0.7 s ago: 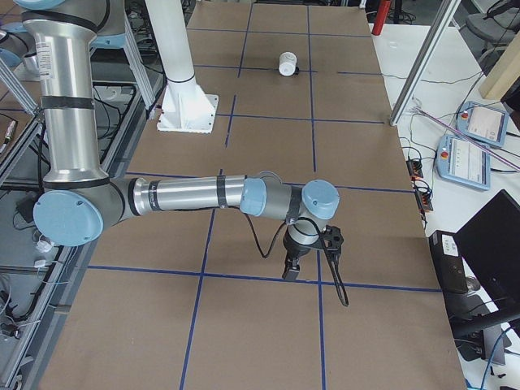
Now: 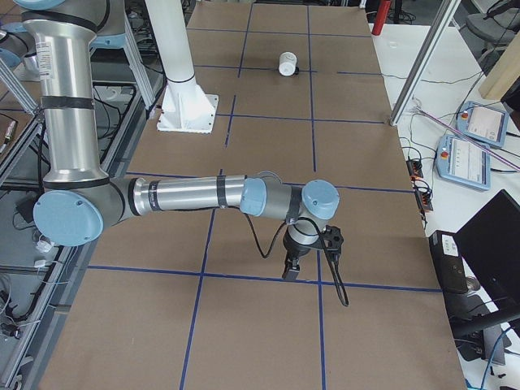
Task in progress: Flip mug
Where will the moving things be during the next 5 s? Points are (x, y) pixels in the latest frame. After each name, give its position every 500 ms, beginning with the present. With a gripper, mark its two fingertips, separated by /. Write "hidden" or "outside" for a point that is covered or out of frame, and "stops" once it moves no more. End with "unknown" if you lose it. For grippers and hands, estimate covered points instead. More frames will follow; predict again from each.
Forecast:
white mug with black handle: (288, 64) (288, 64) (288, 64) (288, 64) (288, 64) (288, 64) (291, 65) (295, 65) (300, 69) (295, 86) (289, 96)
right gripper: outside outside (297, 34)/(297, 36) (295, 39)/(294, 41) (293, 47)/(292, 48) (290, 54)/(290, 56) (292, 57)/(291, 58) (295, 58)/(294, 58) (302, 64)/(301, 64) (299, 85)/(298, 83) (294, 96)/(292, 94)

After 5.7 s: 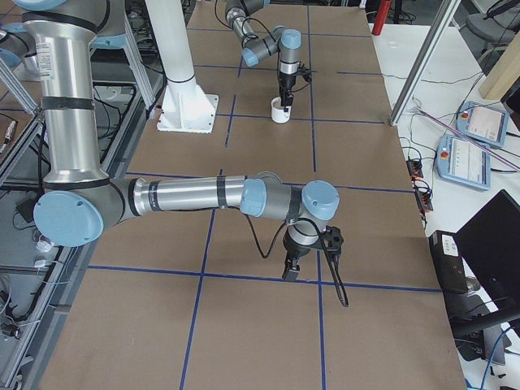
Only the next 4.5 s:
right gripper: (286, 112)/(284, 109) (295, 86)/(292, 84) (302, 48)/(300, 46) (309, 11)/(307, 10) outside outside outside outside outside outside

